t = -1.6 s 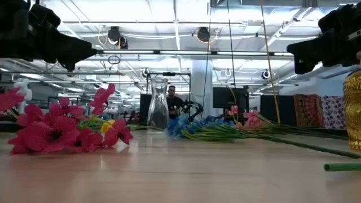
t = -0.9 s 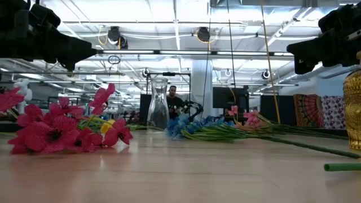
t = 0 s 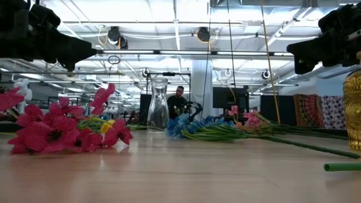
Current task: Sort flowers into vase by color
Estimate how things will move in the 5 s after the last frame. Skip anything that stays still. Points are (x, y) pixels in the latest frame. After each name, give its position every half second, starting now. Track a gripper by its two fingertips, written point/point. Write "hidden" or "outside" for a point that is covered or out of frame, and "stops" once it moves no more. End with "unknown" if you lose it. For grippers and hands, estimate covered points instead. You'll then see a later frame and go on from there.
blue flower bunch: (219, 130) (219, 130) (219, 130) (219, 130) (219, 130) (219, 130) (219, 130) (216, 129) (202, 95) (220, 67) (273, 43)
robot's right gripper: (287, 48)/(287, 48) (287, 48)/(287, 48) (273, 34)/(273, 34) (230, 47)/(230, 47) (221, 75)/(223, 76) (226, 101)/(240, 104) (228, 123)/(244, 124) (223, 148)/(236, 147) (227, 144)/(228, 144) (219, 34)/(219, 34) outside

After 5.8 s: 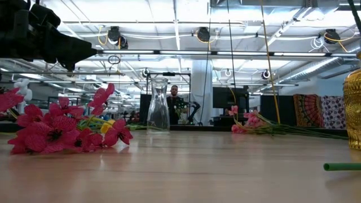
blue flower bunch: (354, 7) (352, 9) (347, 12) (339, 13) (332, 14) stops
robot's left gripper: (96, 53)/(91, 47) (96, 53)/(91, 47) (96, 53)/(91, 47) (96, 53)/(91, 47) (96, 53)/(91, 47) (96, 53)/(91, 47) (96, 49)/(91, 39) (97, 13)/(92, 1) (108, 56)/(100, 54) (96, 98)/(77, 100) (97, 124)/(77, 125)
robot's right gripper: outside outside (333, 5)/(333, 5) outside/(358, 44) outside outside outside outside outside stops

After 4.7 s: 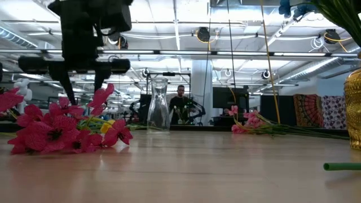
dark pink flower bunch: (63, 126) (63, 126) (72, 124) (124, 75) (174, 25) (167, 18) (161, 11) (170, 23) (178, 34) (170, 34) (157, 33)
robot's left gripper: (96, 110)/(77, 112) (99, 132)/(79, 134) (89, 138)/(84, 138) (98, 119)/(98, 119) (136, 43)/(136, 43) outside (163, 20)/(163, 20) (170, 50)/(170, 50) (169, 64)/(171, 62) (163, 62)/(166, 58) (150, 61)/(153, 57)
robot's right gripper: outside outside outside outside (359, 49)/(359, 49) (359, 68)/(359, 68) (359, 68)/(359, 68) (359, 68)/(359, 68) (356, 68)/(356, 68) (355, 68)/(355, 68) (352, 68)/(352, 68)

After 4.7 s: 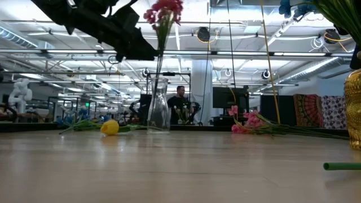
dark pink flower bunch: (163, 30) (153, 35) (151, 36) (147, 37) stops
light pink flower bunch: (266, 126) (266, 126) (266, 126) (266, 126) (266, 126) (266, 126) (266, 126) (266, 126) (266, 126) (263, 114) (259, 100)
robot's left gripper: (154, 59)/(158, 55) (149, 62)/(153, 57) (134, 73)/(139, 69) (122, 63)/(127, 57) (117, 42)/(121, 33) (100, 32)/(101, 19) (89, 32)/(88, 18) (90, 42)/(90, 30) stops
robot's right gripper: (354, 68)/(354, 68) (352, 68)/(352, 68) (349, 68)/(349, 68) (328, 61)/(328, 61) (292, 44)/(292, 44) (272, 57)/(272, 57) (278, 91)/(278, 91) (282, 112)/(289, 114) (280, 123)/(292, 125) (285, 140)/(293, 140) (283, 138)/(284, 138)

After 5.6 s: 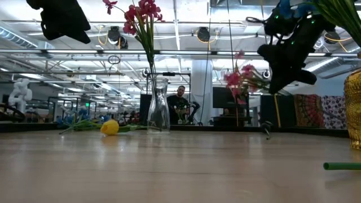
dark pink flower bunch: (144, 37) (139, 37) (137, 37) (134, 38) (127, 41) (120, 43) (128, 42) (136, 40) stops
light pink flower bunch: (255, 83) (241, 37) (232, 9) hidden hidden (157, 23) (159, 27) (160, 31) (169, 32) (180, 34) (181, 34)
robot's left gripper: (90, 42)/(89, 29) (84, 49)/(79, 40) (98, 42)/(91, 37) (84, 37)/(74, 30) (64, 59)/(55, 51) (69, 51)/(60, 43) (70, 52)/(62, 45) (70, 52)/(62, 45) (69, 54)/(61, 47) (74, 57)/(69, 50) (79, 61)/(77, 54)
robot's right gripper: (269, 93)/(269, 93) (245, 54)/(245, 54) (221, 4)/(221, 4) outside (162, 11)/(162, 11) (154, 32)/(154, 32) (154, 41)/(154, 41) (153, 44)/(155, 46) (164, 39)/(169, 44) (201, 34)/(205, 40) (247, 35)/(250, 39)

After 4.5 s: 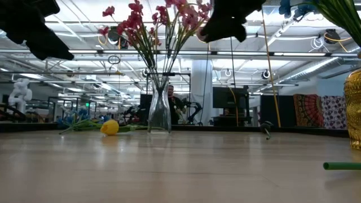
blue flower bunch: (82, 122) (82, 122) (82, 122) (82, 122) (82, 122) (82, 122) (78, 122) (76, 120) (84, 70) hidden hidden
robot's left gripper: (74, 57)/(69, 50) (79, 61)/(77, 54) (82, 64)/(83, 56) (82, 65)/(83, 57) (80, 86)/(87, 80) (72, 114)/(83, 112) (69, 130)/(80, 129) (68, 131)/(69, 131) (79, 85)/(80, 85) (104, 4)/(105, 3) outside
robot's right gripper: (201, 34)/(205, 40) (247, 35)/(250, 39) (297, 54)/(300, 55) (314, 83)/(315, 83) (312, 86)/(313, 86) (308, 85)/(308, 85) (306, 84)/(307, 84) (306, 84)/(306, 84) (300, 82)/(301, 83) stops

